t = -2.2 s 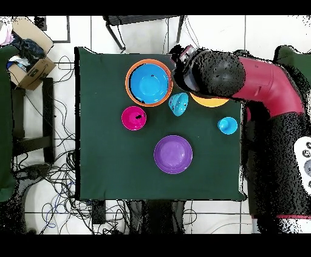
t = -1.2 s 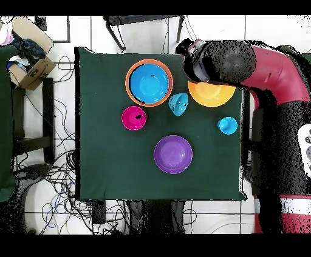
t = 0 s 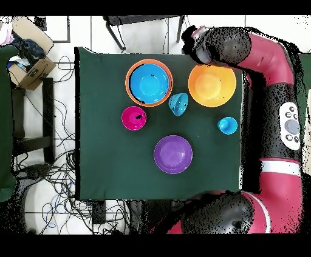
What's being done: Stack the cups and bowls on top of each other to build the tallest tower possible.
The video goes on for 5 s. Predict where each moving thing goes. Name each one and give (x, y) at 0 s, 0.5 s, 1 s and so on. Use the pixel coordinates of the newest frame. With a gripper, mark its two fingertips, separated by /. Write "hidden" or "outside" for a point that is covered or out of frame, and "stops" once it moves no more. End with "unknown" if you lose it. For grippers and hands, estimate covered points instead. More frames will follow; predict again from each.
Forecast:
gripper: (195, 37)/(202, 46) (196, 29)/(202, 38) (194, 30)/(201, 39) (191, 34)/(198, 43) (189, 37)/(196, 45) (185, 38)/(192, 46) (176, 40)/(184, 47) (178, 45)/(186, 51) (186, 46)/(194, 53) (192, 48)/(201, 55) (190, 54)/(198, 61)

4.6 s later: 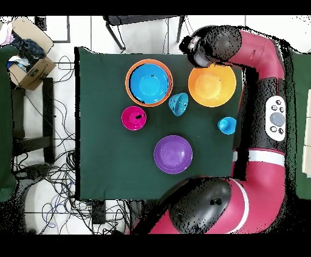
yellow-orange bowl: (212, 83) (212, 83) (212, 83) (212, 83) (212, 82) (211, 81) (209, 81) (208, 81) (208, 81) (203, 77) (197, 72)
gripper: (193, 49)/(201, 55) (190, 55)/(198, 61) (189, 59)/(196, 65) (187, 62)/(194, 68) (183, 68)/(191, 73) (184, 68)/(191, 74) (187, 71)/(188, 71) (188, 71)/(188, 71) (189, 69)/(189, 69) (196, 62)/(196, 62) (201, 59)/(201, 59)

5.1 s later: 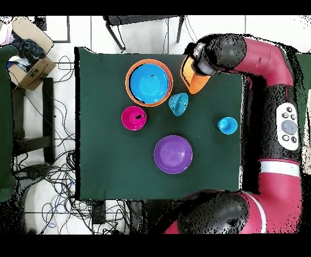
yellow-orange bowl: (196, 72) (197, 71) (189, 63) (171, 48) hidden hidden hidden hidden hidden hidden hidden
gripper: (202, 58)/(202, 58) (202, 58)/(202, 58) (204, 59)/(204, 59) (212, 60)/(212, 60) (217, 59)/(217, 59) (218, 58)/(218, 58) (216, 61)/(216, 61) (211, 68)/(211, 68) (206, 73)/(206, 73) (207, 71)/(207, 71) (208, 69)/(208, 69)

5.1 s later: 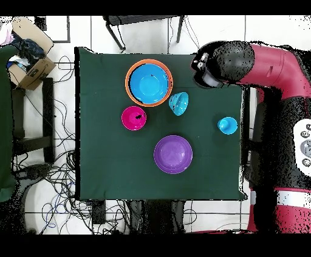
gripper: (208, 69)/(208, 69) (208, 69)/(208, 69) (208, 69)/(208, 69) (205, 74)/(205, 74) (194, 86)/(194, 86) (181, 89)/(187, 92) (173, 86)/(183, 91) (172, 85)/(182, 88) (178, 89)/(189, 90) (178, 95)/(188, 97) (174, 102)/(183, 103)

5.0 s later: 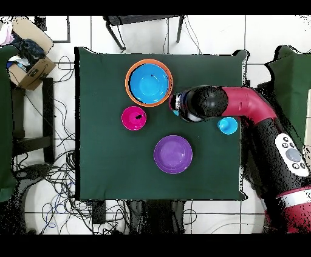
gripper: (174, 102)/(183, 103) (172, 107)/(182, 107) (172, 108)/(181, 108) (173, 112)/(182, 111) (174, 112)/(183, 111) (174, 114)/(183, 113) (194, 127)/(203, 127) (203, 138)/(213, 138) (195, 145)/(205, 144) (185, 143)/(194, 141) (182, 143)/(191, 141)

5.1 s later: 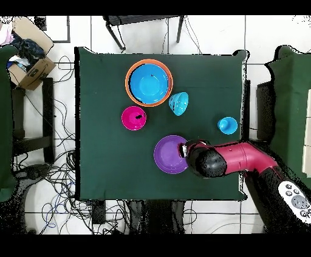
purple bowl: (173, 154) (173, 154) (174, 154) (176, 154) (179, 153) (183, 153) stops
gripper: (182, 143)/(192, 141) (181, 147)/(190, 146) (180, 150)/(189, 149) (179, 151)/(187, 150) (179, 151)/(187, 150) (185, 149)/(193, 148) (195, 147)/(204, 148) (197, 145)/(205, 146) (192, 145)/(200, 145) (189, 145)/(198, 145) (190, 145)/(197, 145)

